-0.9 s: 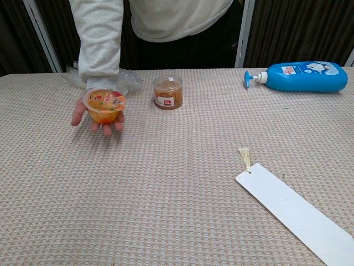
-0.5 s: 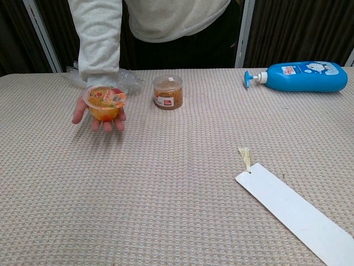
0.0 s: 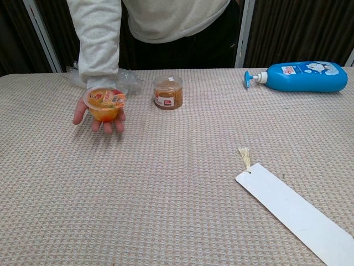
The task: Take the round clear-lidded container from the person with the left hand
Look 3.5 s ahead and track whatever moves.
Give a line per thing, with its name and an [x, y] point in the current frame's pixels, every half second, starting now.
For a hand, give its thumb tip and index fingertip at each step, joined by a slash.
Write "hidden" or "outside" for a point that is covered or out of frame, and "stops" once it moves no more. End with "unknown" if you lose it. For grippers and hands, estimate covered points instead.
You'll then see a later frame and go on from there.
orange fruit jelly cup: [104, 104] [103, 103] [104, 103] [108, 102] [115, 95] [92, 100] [53, 138] [55, 162]
left robot hand: outside [20, 112]/[48, 57] [63, 117]/[85, 69] [96, 118]/[112, 79] [109, 109]/[122, 77] [85, 117]/[103, 80] [42, 157]/[70, 116] [43, 181]/[72, 141]
human hand on the right: [76, 123]/[95, 130] [74, 122]/[93, 130] [74, 123]/[95, 130] [76, 124]/[100, 130] [80, 123]/[110, 131] [81, 119]/[114, 129] [79, 115]/[109, 127] [78, 114]/[106, 127]

